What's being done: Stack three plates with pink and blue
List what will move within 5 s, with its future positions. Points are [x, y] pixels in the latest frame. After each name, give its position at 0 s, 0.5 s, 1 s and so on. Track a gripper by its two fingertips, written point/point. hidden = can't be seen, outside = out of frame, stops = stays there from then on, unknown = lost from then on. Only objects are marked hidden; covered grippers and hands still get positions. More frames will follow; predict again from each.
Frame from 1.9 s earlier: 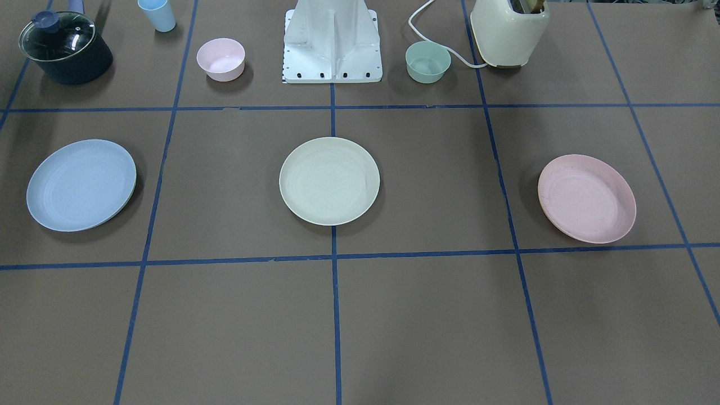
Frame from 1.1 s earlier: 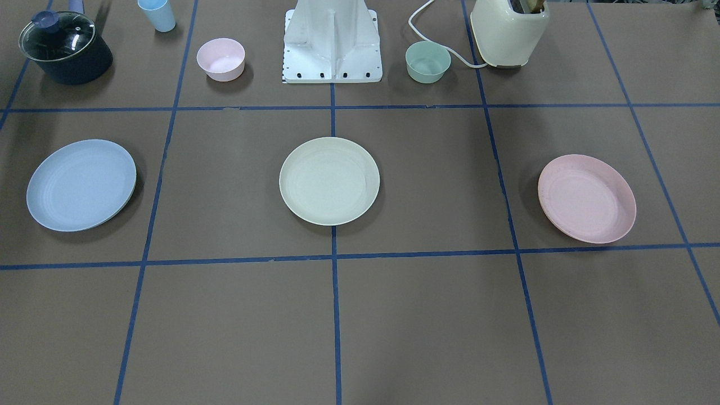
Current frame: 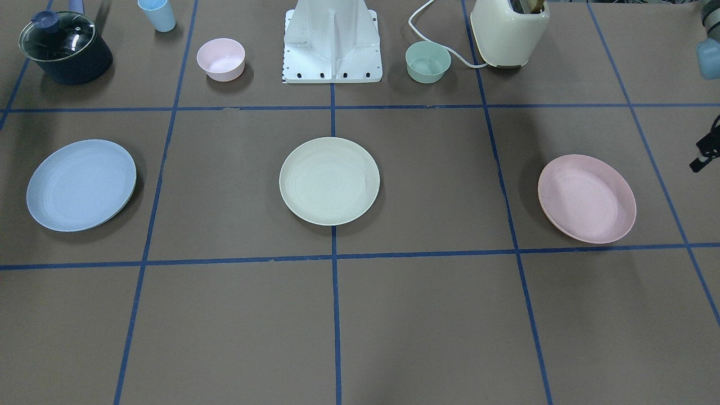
pink plate: [586, 199] [586, 199] [586, 199] [579, 199] [565, 202] [550, 204] [512, 212] [418, 235] [379, 220] [348, 198] [334, 186]
robot's left gripper: outside/[696, 170] [675, 187]/[643, 185] [646, 196]/[615, 195] [625, 203]/[620, 203] [620, 199]/[618, 199] [607, 188]/[606, 188] [573, 214]/[571, 214] [472, 225]/[470, 225] [400, 211]/[398, 212] [390, 181]/[388, 182] [379, 162]/[378, 162]

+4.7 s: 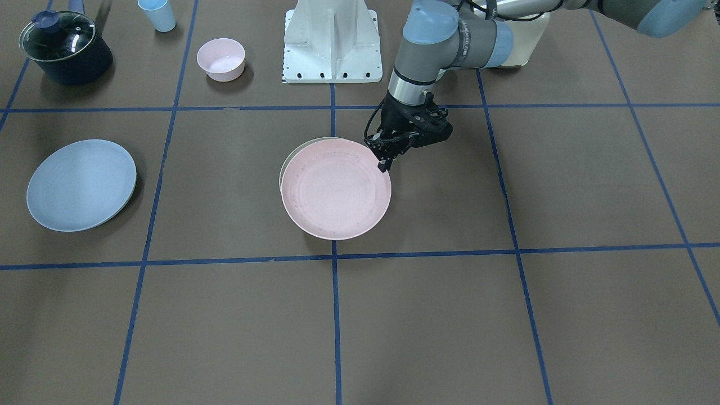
blue plate: [81, 186] [81, 186] [81, 186] [81, 186] [81, 186] [81, 186] [85, 182] [99, 170] [114, 158] [173, 144] [243, 150]
robot's left gripper: [384, 170]/[383, 170] [378, 160]/[377, 160] [376, 158]/[373, 158] [388, 150]/[360, 155] [407, 142]/[371, 145] [418, 146]/[380, 147] [419, 143]/[382, 144] [420, 142]/[383, 143] [439, 150]/[401, 151] [517, 174]/[475, 173] [567, 180]/[521, 176]
robot's right gripper: outside outside outside outside [5, 169]/outside [34, 180]/outside [51, 182]/[15, 185] [42, 180]/[34, 181] [64, 158]/[61, 158] [121, 144]/[119, 145] [229, 149]/[227, 149]

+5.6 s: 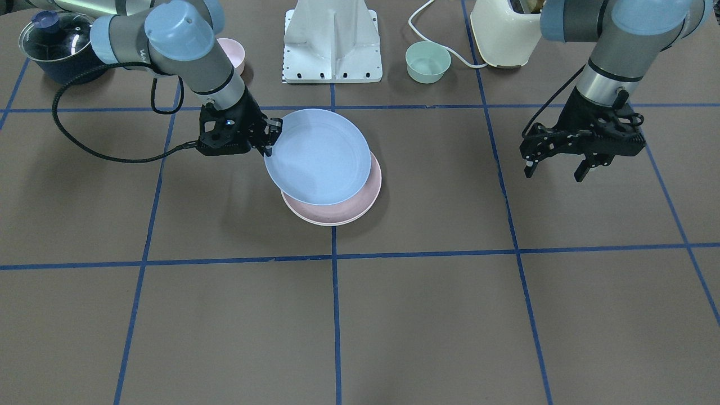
blue plate: [317, 156] [323, 164] [328, 172] [330, 176] stops
robot's left gripper: [574, 180]/[528, 175] [574, 181]/[529, 177] [574, 182]/[529, 178] [574, 182]/[529, 178] [586, 180]/[540, 173] [675, 183]/[626, 170] outside/[692, 175] outside/[717, 182] outside outside outside
robot's right gripper: [269, 153]/[267, 153] [281, 161]/[279, 161] [282, 168]/[279, 168] [292, 166]/[269, 168] [261, 160]/[217, 161] [137, 171]/[82, 180] [20, 175]/outside outside outside outside outside

